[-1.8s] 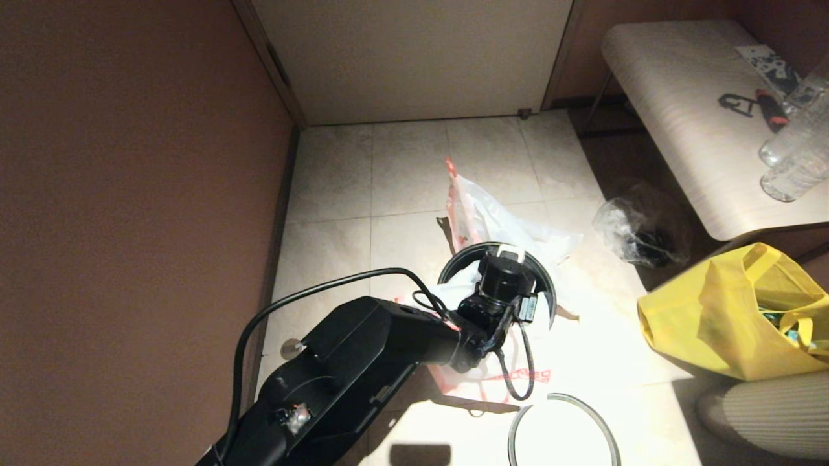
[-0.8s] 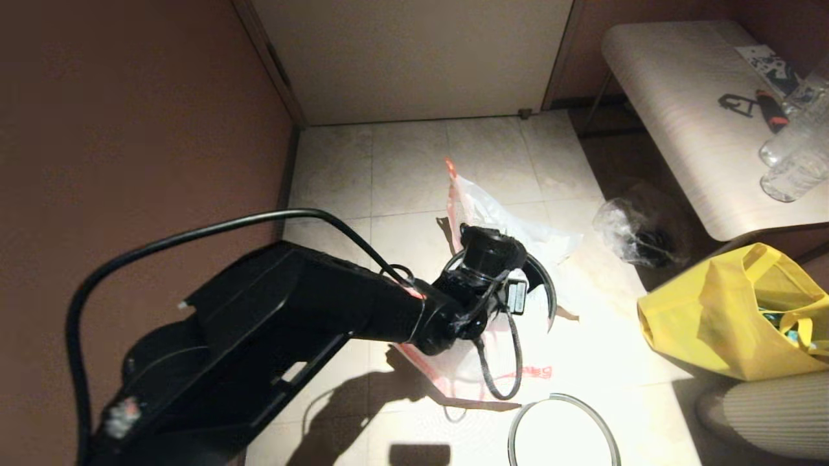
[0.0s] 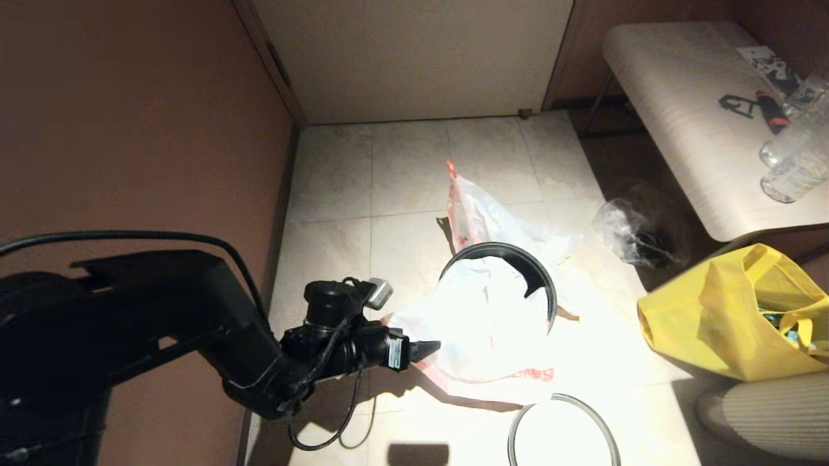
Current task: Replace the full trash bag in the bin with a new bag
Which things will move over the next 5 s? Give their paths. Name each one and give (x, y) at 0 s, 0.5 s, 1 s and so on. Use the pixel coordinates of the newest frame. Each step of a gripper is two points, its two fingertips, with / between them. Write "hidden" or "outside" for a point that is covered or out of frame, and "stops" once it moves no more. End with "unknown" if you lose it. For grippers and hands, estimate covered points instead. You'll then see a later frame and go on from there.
white trash bag with red drawstring: (478, 328) (478, 328) (478, 328) (478, 328) (478, 328) (479, 327) (484, 326) (490, 322) (491, 312) (495, 297) (492, 289)
robot's left gripper: (402, 331)/(440, 345) (398, 361)/(438, 378) (398, 354)/(438, 369) (398, 349)/(438, 363) (403, 340)/(443, 349) (410, 328)/(438, 331) (442, 327)/(443, 328) (471, 297)/(472, 297) (496, 247)/(497, 247) (515, 223)/(516, 222) (494, 211)/(495, 211)
robot's right gripper: outside outside outside outside outside outside outside outside outside outside (793, 420)/(795, 420)

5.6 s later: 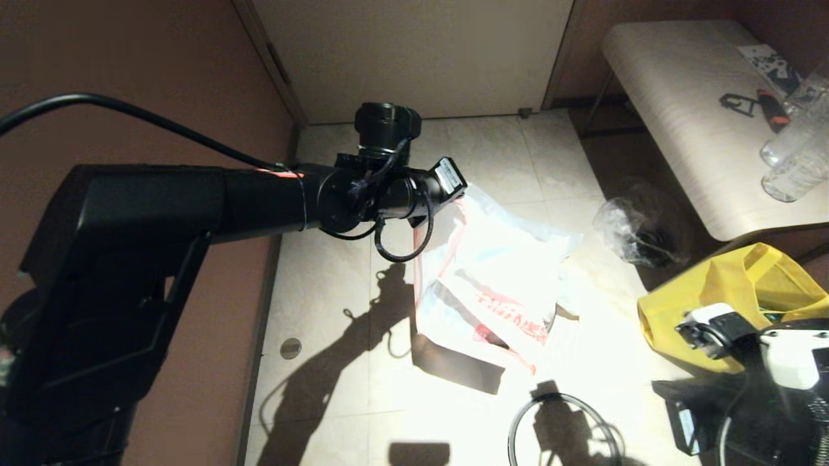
white trash bag with red drawstring: (486, 281) (481, 283) (480, 284) (480, 281) (486, 280) (494, 292) (498, 301) (500, 307) (503, 301) stops
robot's left gripper: (462, 194)/(463, 194) (456, 195)/(457, 195) (456, 199)/(457, 199) (456, 195)/(457, 195) (455, 194)/(456, 194) (454, 231)/(454, 231) (444, 287)/(445, 286) (431, 315)/(432, 315) (433, 318)/(434, 318) (434, 305)/(435, 305) (433, 322)/(434, 322)
robot's right gripper: (654, 381)/(656, 380) (552, 388)/(582, 377) (509, 398)/(553, 377) (495, 346)/(547, 335) (520, 342)/(546, 338) (569, 333)/(570, 333) (575, 340)/(576, 340) (581, 346)/(582, 346) (585, 326)/(585, 326) (594, 303)/(595, 303) (596, 321)/(597, 321)

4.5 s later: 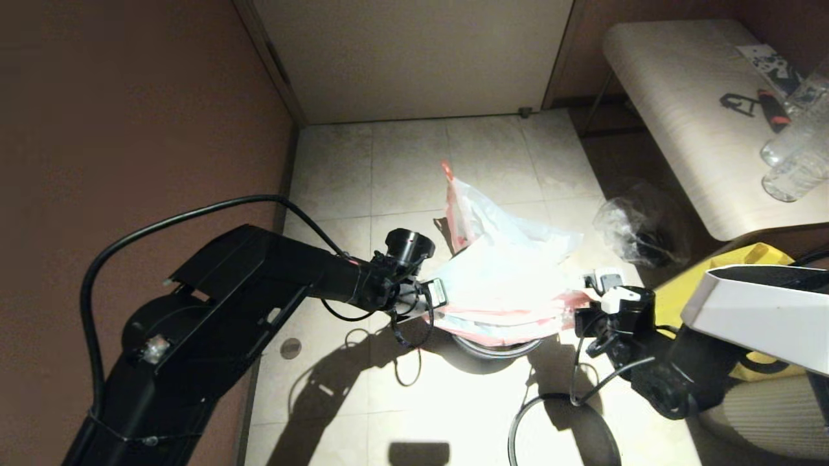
robot's left gripper: (434, 305)/(435, 305) (433, 323)/(434, 323) (431, 339)/(432, 339) (426, 304)/(427, 304) (435, 292)/(436, 292) (430, 278)/(430, 278) (425, 275)/(434, 269) (400, 306)/(435, 288) (406, 351)/(456, 331) (410, 368)/(458, 344) (428, 365)/(477, 343)
robot's right gripper: (596, 304)/(596, 304) (595, 323)/(596, 323) (597, 336)/(597, 336) (601, 313)/(602, 313) (598, 295)/(599, 295) (600, 272)/(601, 272) (598, 270)/(599, 270) (589, 273)/(590, 273) (587, 276)/(588, 276) (585, 273)/(586, 273) (580, 269)/(581, 269)

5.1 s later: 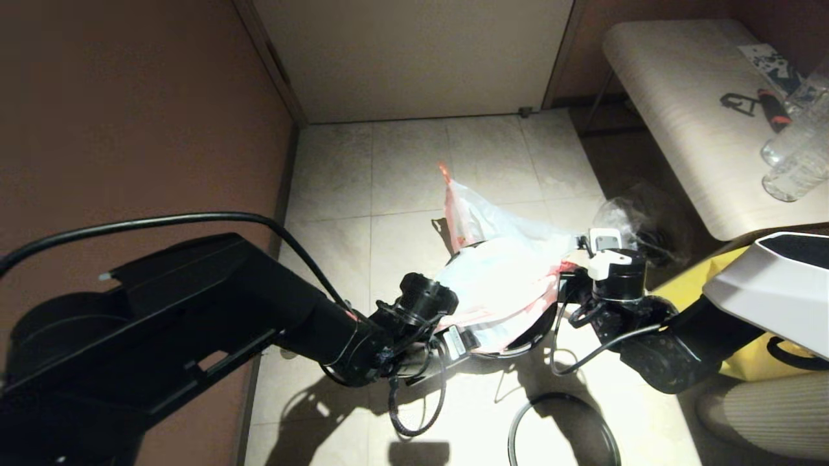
white trash bag with red drawstring: (494, 295) (494, 295) (495, 295) (494, 291) (492, 288) (486, 291) (479, 300) (476, 303) (478, 319) stops
round black trash bin: (496, 304) (496, 304) (496, 304) (493, 308) (490, 311) (477, 309) stops
robot's left gripper: (430, 367)/(479, 345) (433, 369)/(481, 346) (432, 352)/(476, 328) (438, 342)/(458, 331) (438, 328)/(438, 327) (428, 323)/(429, 323) (411, 329)/(412, 328) (412, 326)/(413, 325) (419, 352)/(419, 351) (419, 360)/(420, 360) (419, 353)/(420, 352)
robot's right gripper: (580, 268)/(581, 268) (579, 268)/(581, 268) (578, 269)/(579, 269) (576, 270)/(577, 270) (579, 272)/(580, 272) (575, 288)/(577, 288) (571, 314)/(572, 314) (572, 334)/(573, 334) (569, 349)/(570, 349) (562, 339)/(563, 339) (563, 329)/(563, 329)

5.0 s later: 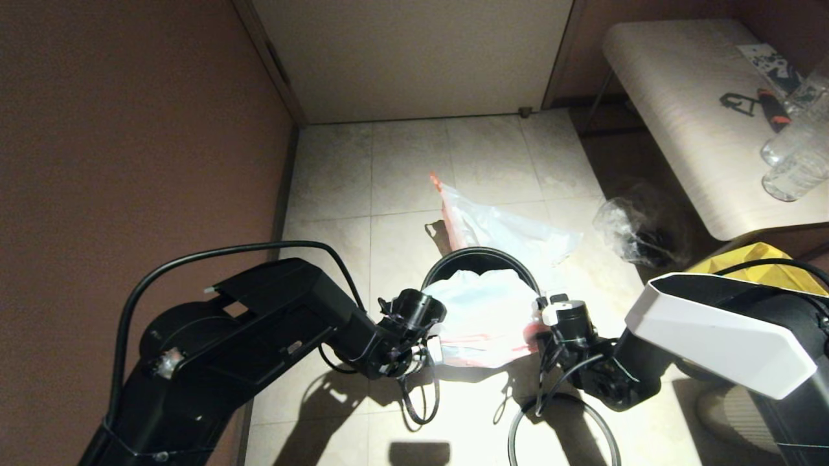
white trash bag with red drawstring: (482, 318) (465, 318) (444, 318) (446, 313) (441, 312) (439, 315) (439, 315) (440, 313) (440, 312) (443, 311) (448, 309)
round black trash bin: (479, 311) (473, 309) (455, 304) (458, 304) (459, 303) (459, 303) (459, 303) (459, 303) (459, 303) (459, 303) (466, 307)
robot's left gripper: (419, 353)/(420, 352) (413, 352)/(414, 352) (388, 361)/(389, 361) (381, 346)/(382, 346) (388, 336)/(397, 334) (359, 363)/(395, 358) (361, 360)/(406, 349) (382, 349)/(428, 333) (388, 350)/(434, 334) (406, 341)/(431, 333) (420, 331)/(425, 329)
robot's right gripper: (563, 329)/(563, 329) (537, 321)/(538, 321) (516, 315)/(517, 315) (524, 307)/(524, 307) (523, 322)/(524, 322) (527, 331)/(528, 331) stops

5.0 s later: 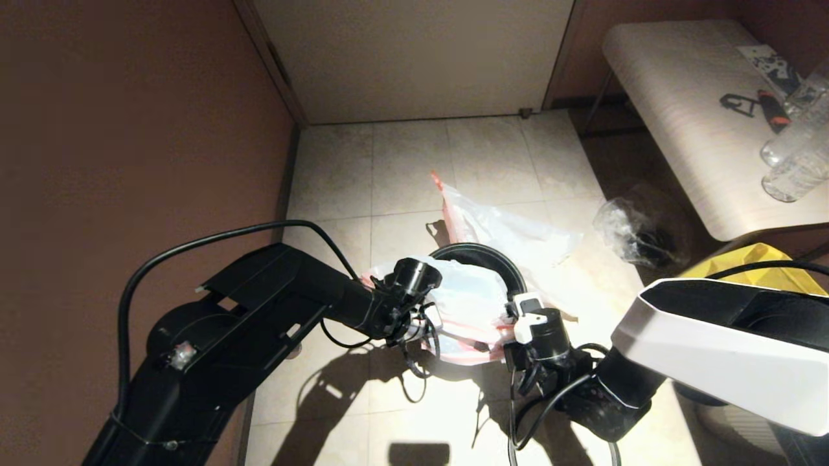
robot's left gripper: (420, 331)/(425, 329) (419, 326)/(424, 324) (417, 321)/(422, 319) stops
robot's right gripper: (524, 332)/(524, 332) (514, 339)/(536, 334) (499, 363)/(541, 350) (485, 358)/(510, 349) (492, 366)/(493, 366) (504, 362)/(505, 362) (512, 338)/(513, 338) (531, 342)/(531, 342) (531, 346)/(532, 346) (537, 335)/(538, 335) (509, 333)/(531, 324)

